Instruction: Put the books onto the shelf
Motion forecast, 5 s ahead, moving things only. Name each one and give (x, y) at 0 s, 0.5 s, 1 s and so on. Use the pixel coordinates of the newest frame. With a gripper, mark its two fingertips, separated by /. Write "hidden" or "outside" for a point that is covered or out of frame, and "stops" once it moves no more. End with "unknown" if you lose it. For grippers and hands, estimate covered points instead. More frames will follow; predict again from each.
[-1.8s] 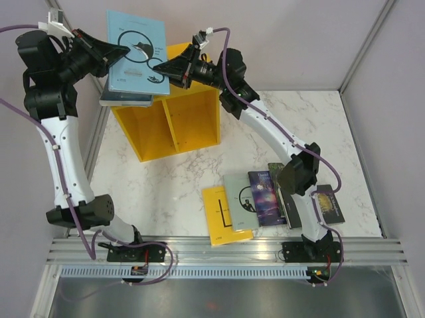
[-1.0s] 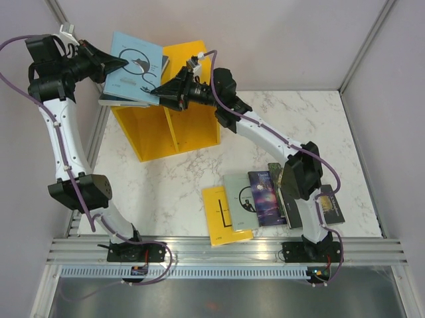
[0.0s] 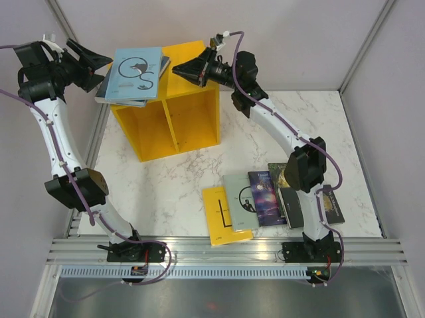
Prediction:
robot's left gripper: (105, 76)/(111, 60) (106, 88)/(113, 72) (109, 96)/(115, 81) (108, 97)/(114, 81) (95, 101)/(103, 82) (92, 101)/(92, 101) (97, 104)/(97, 104) (105, 103)/(105, 103) (109, 100)/(109, 100) stops
robot's right gripper: (173, 70)/(173, 71) (179, 67)/(179, 67) (173, 73)/(173, 73) (178, 73)/(178, 73) (180, 76)/(180, 76) (182, 70)/(182, 70) (172, 68)/(172, 68) (160, 77)/(160, 77) (149, 81)/(149, 81) (153, 63)/(153, 63) (170, 54)/(170, 54)

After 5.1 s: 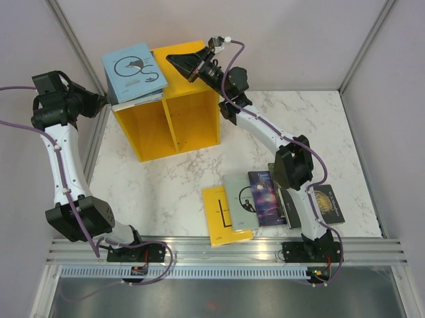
pale grey-green book: (241, 201) (241, 201) (241, 201) (241, 201) (241, 201) (241, 201) (241, 201) (242, 201) (242, 201) (238, 197) (217, 188)
robot's left gripper: (109, 99)/(109, 99) (109, 98)/(109, 98) (110, 98)/(110, 98) (109, 97)/(109, 97) (91, 112)/(100, 93) (83, 137)/(95, 112) (156, 197)/(173, 185) (214, 199)/(231, 193) (231, 200)/(243, 194) (244, 199)/(246, 197) (205, 185)/(207, 184)
robot's right gripper: (167, 57)/(167, 57) (147, 76)/(147, 76) (143, 77)/(143, 77) (140, 77)/(140, 77) (180, 64)/(180, 64) (232, 78)/(230, 80) (252, 126)/(264, 138) (262, 165)/(279, 176) (262, 175)/(279, 185) (261, 176)/(277, 186) (259, 164)/(274, 174)

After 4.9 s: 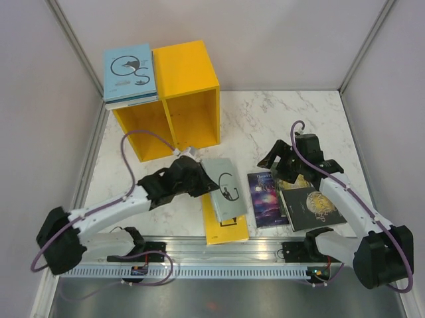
pale grey-green book: (224, 189) (166, 178) (154, 157) (146, 145) (150, 139) (151, 136) stops
robot's left gripper: (214, 187)/(217, 186) (161, 181)/(164, 179) (151, 164)/(154, 162) (142, 149)/(145, 147) (147, 145)/(149, 142) (150, 139)/(152, 137) (147, 149)/(160, 135) (146, 148)/(161, 133) (161, 156)/(179, 144) (190, 210)/(208, 205) (213, 211)/(227, 207)
robot's right gripper: (259, 165)/(274, 175) (257, 164)/(271, 175) (255, 166)/(270, 176) (253, 164)/(267, 174) (251, 163)/(264, 172) (248, 165)/(260, 173) (248, 167)/(259, 174) (247, 169)/(259, 176) (238, 174)/(251, 179) (239, 200)/(254, 205) (229, 203)/(242, 207)

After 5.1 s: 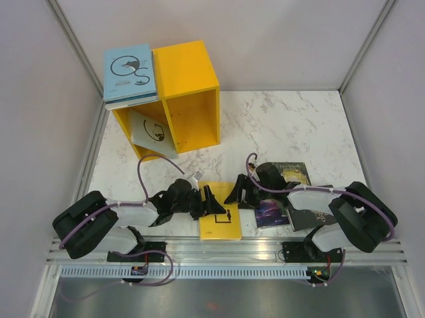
light blue book: (129, 72) (129, 72) (129, 72) (129, 72) (128, 70) (127, 68) (127, 65) stops
dark navy book: (131, 79) (131, 79) (131, 79) (131, 79) (130, 78) (129, 76) (130, 72) stops
pale grey-green book: (153, 134) (153, 134) (153, 133) (152, 132) (151, 131) (148, 128) (143, 125) (140, 121) (149, 122) stops
yellow book: (220, 211) (213, 207) (181, 187) (156, 163) (146, 146) (142, 134) (148, 129) (152, 126) (141, 126) (146, 125) (147, 121)
robot's left gripper: (214, 215)/(225, 211) (212, 215)/(214, 214) (185, 195)/(187, 194) (149, 167)/(151, 165) (151, 148)/(154, 146) (142, 141)/(144, 139) (163, 142)/(166, 140) (162, 141)/(164, 139) (146, 131)/(148, 129) (152, 132)/(155, 130) (153, 123)/(155, 122)
robot's right gripper: (226, 203)/(238, 207) (230, 205)/(244, 209) (228, 193)/(242, 198) (230, 195)/(244, 201) (230, 197)/(244, 203) (230, 202)/(245, 207) (228, 204)/(243, 208) (226, 203)/(240, 207) stops

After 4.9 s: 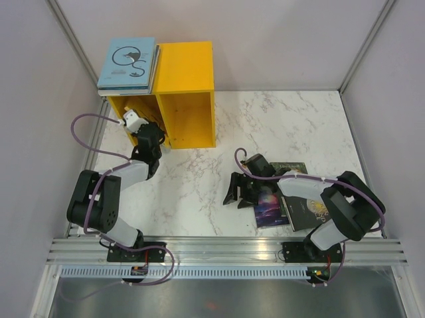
yellow book: (147, 121) (147, 120) (147, 127) (148, 129) (148, 131) (148, 132) (147, 127) (146, 116) (148, 117) stops
robot's left gripper: (153, 124)/(155, 122) (153, 126)/(156, 123) (151, 142)/(159, 132) (146, 152)/(154, 142) (155, 166)/(155, 166) (158, 180)/(158, 180) (162, 165)/(162, 165) (166, 150)/(166, 150) (166, 157)/(170, 152) (155, 170)/(169, 154) (212, 197)/(233, 192)
robot's right gripper: (224, 203)/(238, 207) (224, 203)/(237, 206) (223, 203)/(236, 206) (225, 203)/(237, 206) (226, 203)/(238, 207) (226, 203)/(238, 207) (221, 201)/(232, 205) (218, 199)/(229, 203) (219, 198)/(230, 202) (228, 196)/(242, 198) (267, 164)/(289, 169)

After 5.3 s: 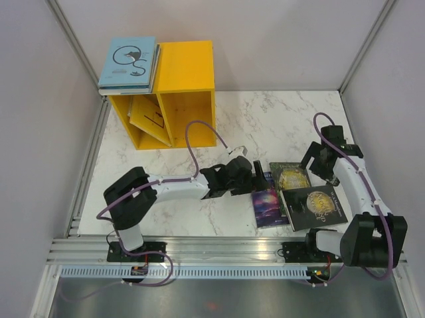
purple galaxy book: (269, 199) (269, 199) (269, 199) (269, 199) (252, 205) (217, 209) (215, 209) (213, 209) stops
green and gold book: (293, 189) (294, 188) (295, 186) (296, 185) (261, 189) (223, 203) (224, 206) (228, 209) (227, 208) (219, 204) (198, 196)
black book with gold moon: (313, 208) (313, 207) (313, 206) (313, 204) (297, 199) (291, 203) stops
robot's left gripper: (248, 189)/(268, 186) (268, 185)/(286, 179) (277, 183)/(288, 178) (282, 177)/(283, 177) (247, 182)/(247, 182) (208, 196)/(208, 196) (211, 204)/(211, 204) (211, 210)/(218, 206) (214, 209)/(218, 206) (215, 208)/(219, 204) (189, 187)/(190, 186)
robot's right gripper: (303, 171)/(325, 182) (303, 178)/(319, 193) (304, 179)/(318, 195) (304, 176)/(317, 191) (287, 168)/(300, 183) (253, 182)/(268, 193) (231, 191)/(242, 198) (229, 189)/(238, 195) (227, 188)/(235, 193) (224, 187)/(232, 192) (211, 187)/(221, 191)

